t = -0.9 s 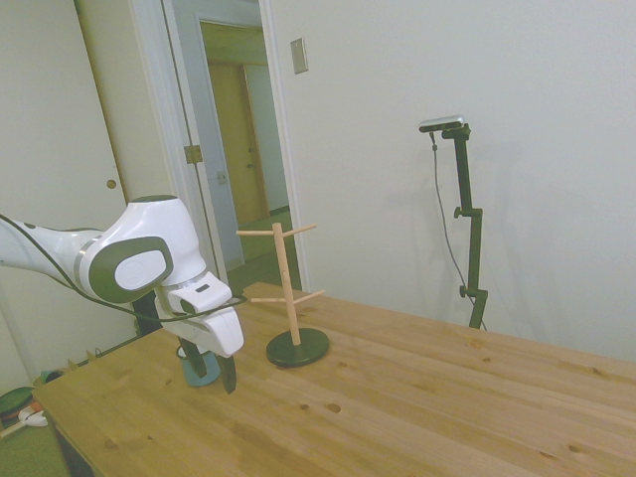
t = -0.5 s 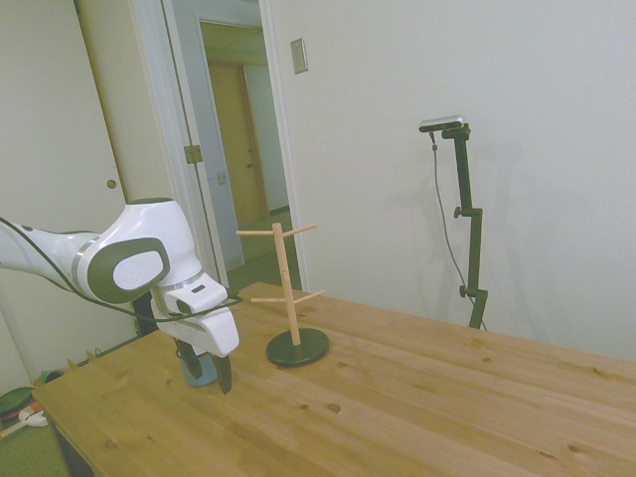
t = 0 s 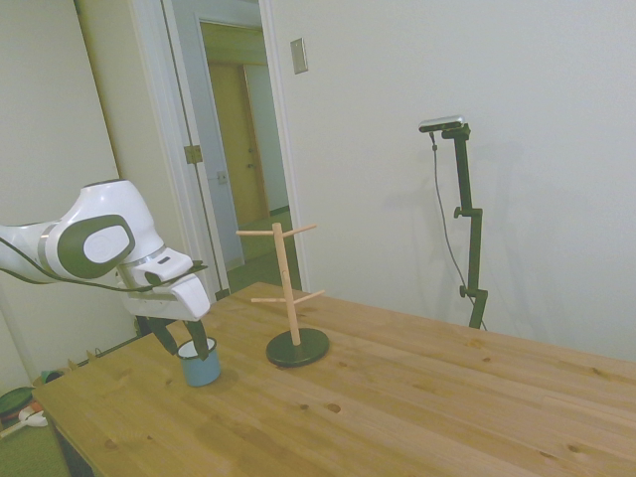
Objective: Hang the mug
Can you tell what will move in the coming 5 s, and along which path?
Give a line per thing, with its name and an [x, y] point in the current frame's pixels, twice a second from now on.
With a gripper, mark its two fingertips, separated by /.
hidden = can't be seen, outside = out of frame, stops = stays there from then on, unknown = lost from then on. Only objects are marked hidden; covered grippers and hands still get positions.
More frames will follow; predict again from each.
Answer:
blue mug: [199, 362] [199, 362] [199, 362] [199, 362] [199, 362] [199, 362] [199, 362] [201, 363] [203, 363] [209, 337] [213, 313]
gripper: [204, 356]/[177, 351] [194, 344]/[165, 349] [185, 342]/[154, 351] [188, 339]/[157, 351] [191, 353]/[159, 365] [195, 354]/[164, 366] [195, 357]/[169, 366] [190, 361]/[180, 364] [187, 364]/[187, 364] [190, 342]/[190, 342] [197, 321]/[197, 321]

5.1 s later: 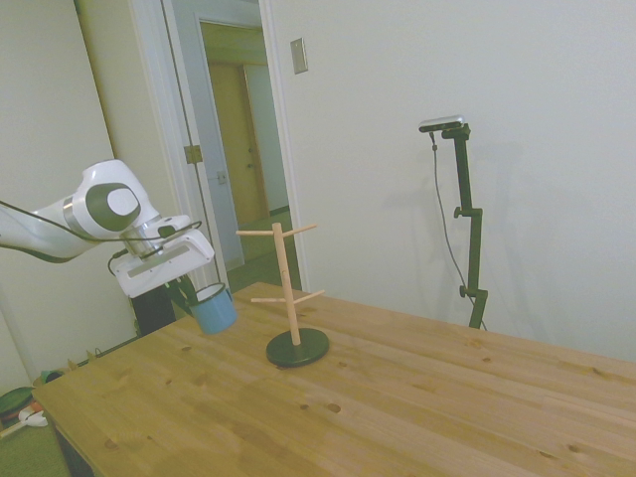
blue mug: [214, 309] [217, 275] [220, 248] [220, 245] [221, 242] [224, 241] [223, 240] [225, 238] [235, 238] [247, 241] [253, 248]
gripper: [196, 313]/[196, 313] [195, 266]/[195, 266] [204, 252]/[204, 252] [211, 246]/[211, 246] [199, 249]/[199, 249] [203, 245]/[203, 245] [206, 247]/[206, 247] [206, 244]/[206, 244] [219, 245]/[219, 245] [230, 245]/[230, 245] [234, 246]/[234, 246]

